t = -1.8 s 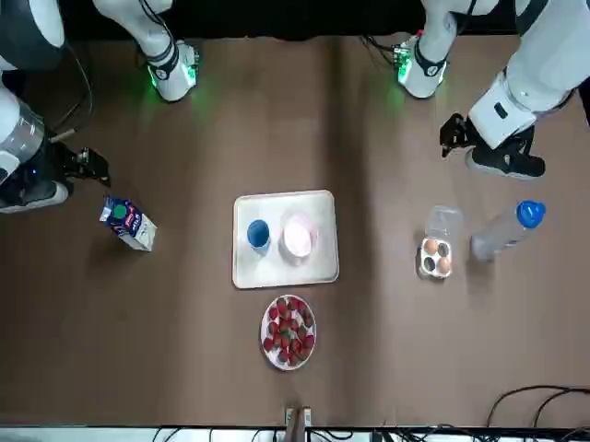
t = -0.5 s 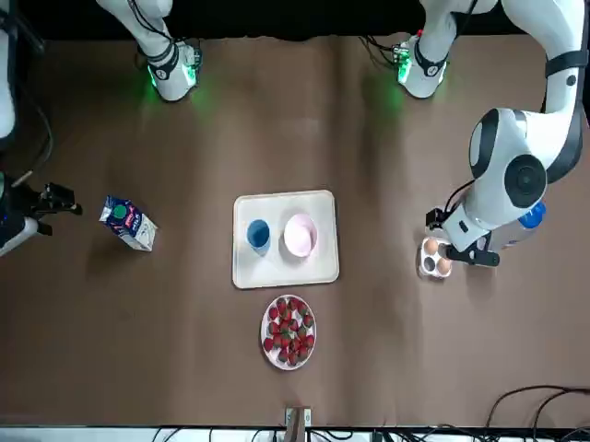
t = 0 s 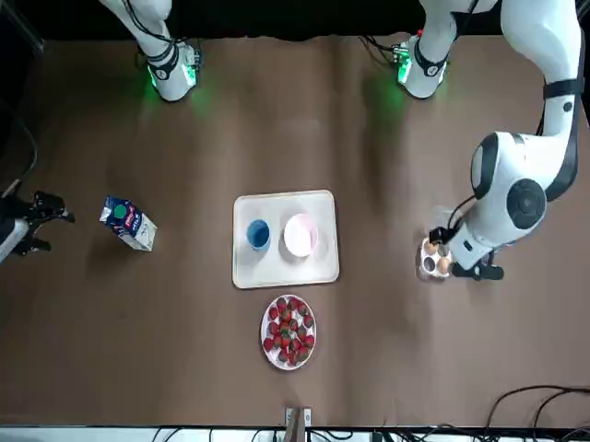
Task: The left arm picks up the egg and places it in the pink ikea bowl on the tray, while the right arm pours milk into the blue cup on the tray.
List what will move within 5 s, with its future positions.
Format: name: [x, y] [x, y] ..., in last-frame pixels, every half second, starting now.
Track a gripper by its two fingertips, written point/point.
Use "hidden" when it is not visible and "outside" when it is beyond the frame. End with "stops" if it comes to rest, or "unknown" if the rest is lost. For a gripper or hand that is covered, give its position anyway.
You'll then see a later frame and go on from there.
left gripper: [74, 219]/[50, 247] [76, 213]/[64, 249] [92, 203]/[90, 245] [105, 201]/[107, 245] [111, 205]/[113, 248] [114, 207]/[118, 246] [117, 207]/[123, 243] [119, 209]/[125, 243] [121, 211]/[126, 243] [123, 213]/[127, 244] [124, 217]/[127, 248]
right gripper: [431, 242]/[453, 249] [428, 267]/[452, 264] [429, 266]/[451, 266] [429, 264]/[451, 267] [430, 262]/[450, 268] [432, 261]/[450, 268] stops

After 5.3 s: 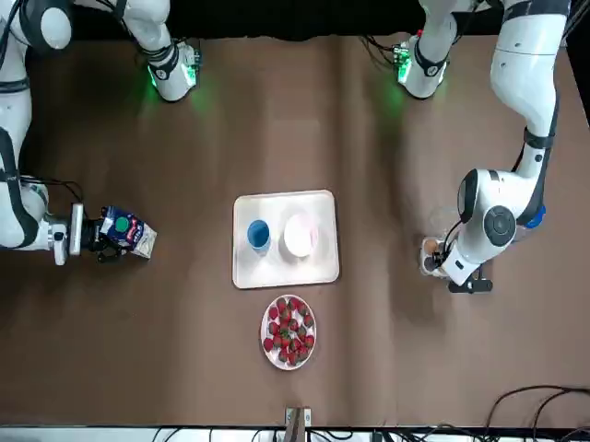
blue and white milk carton: [128, 232] [133, 232] [141, 229] [159, 226] [185, 222] [204, 219] [209, 220] [209, 220] [207, 221] [191, 225] [149, 227]
left gripper: [124, 219]/[127, 250] [127, 219]/[130, 250] [134, 216]/[135, 247] [150, 212]/[149, 242] [174, 206]/[170, 236] [191, 204]/[186, 232] [198, 203]/[194, 233] [198, 203]/[194, 233] [195, 205]/[191, 234] [178, 209]/[175, 238] [138, 213]/[138, 243]
right gripper: [436, 261]/[450, 269] [436, 261]/[450, 269] [436, 261]/[450, 269] [433, 251]/[448, 260] [428, 236]/[444, 244] [361, 220]/[377, 229] [305, 234]/[320, 241] [299, 242]/[314, 247] [300, 250]/[318, 253] [325, 259]/[345, 260] [384, 229]/[405, 231]

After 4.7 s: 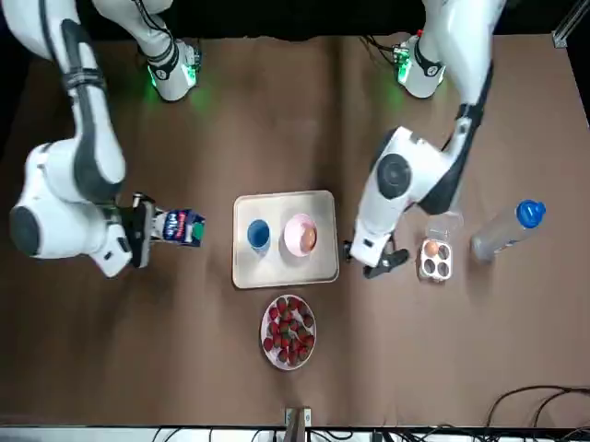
blue and white milk carton: [179, 227] [136, 227] [122, 226] [117, 226] [122, 226] [125, 226] stops
left gripper: [166, 212]/[163, 241] [127, 214]/[127, 244] [116, 212]/[116, 243] [112, 214]/[113, 246] [117, 214]/[118, 245] [122, 215]/[121, 246] [125, 217]/[123, 247] [125, 217]/[124, 249] [125, 214]/[124, 253] [122, 212]/[124, 254] [117, 209]/[121, 253]
right gripper: [346, 257]/[366, 259] [402, 215]/[424, 217] [442, 177]/[466, 169] [446, 166]/[470, 156] [449, 166]/[473, 156] [463, 169]/[487, 160] stops

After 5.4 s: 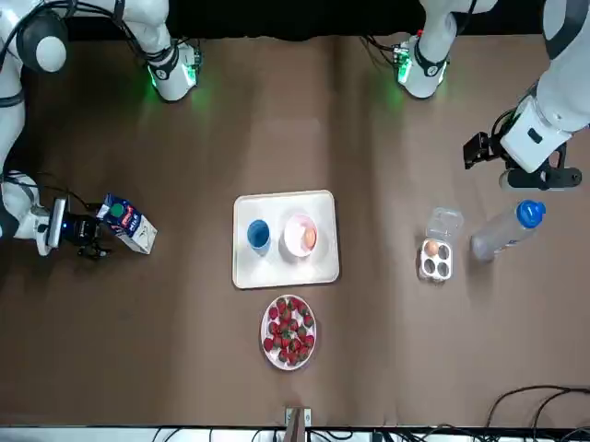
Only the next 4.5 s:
left gripper: [109, 206]/[112, 251] [102, 208]/[102, 252] [95, 217]/[91, 254] [81, 211]/[77, 251] [79, 203]/[67, 240] [90, 201]/[67, 228] [106, 205]/[75, 217] [105, 200]/[71, 207] [101, 179]/[66, 185] [96, 168]/[62, 173]

